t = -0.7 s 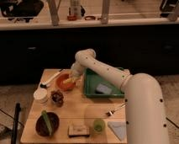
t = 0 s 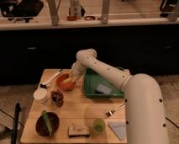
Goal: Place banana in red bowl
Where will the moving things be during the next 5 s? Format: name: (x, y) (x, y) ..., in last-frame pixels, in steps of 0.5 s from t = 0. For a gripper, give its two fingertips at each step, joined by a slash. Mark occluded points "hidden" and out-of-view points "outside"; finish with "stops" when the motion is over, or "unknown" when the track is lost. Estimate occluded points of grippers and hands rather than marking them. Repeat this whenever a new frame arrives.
yellow banana: (69, 80) (68, 80) (66, 79) (65, 79) (64, 79) (64, 78) (65, 81) (66, 82) stops
robot's right gripper: (72, 80)/(71, 79) (70, 79)/(70, 78) (69, 79)/(68, 78) (67, 79)/(67, 78) (67, 79)/(66, 78) (69, 82)/(62, 75) (71, 83)/(60, 72) stops

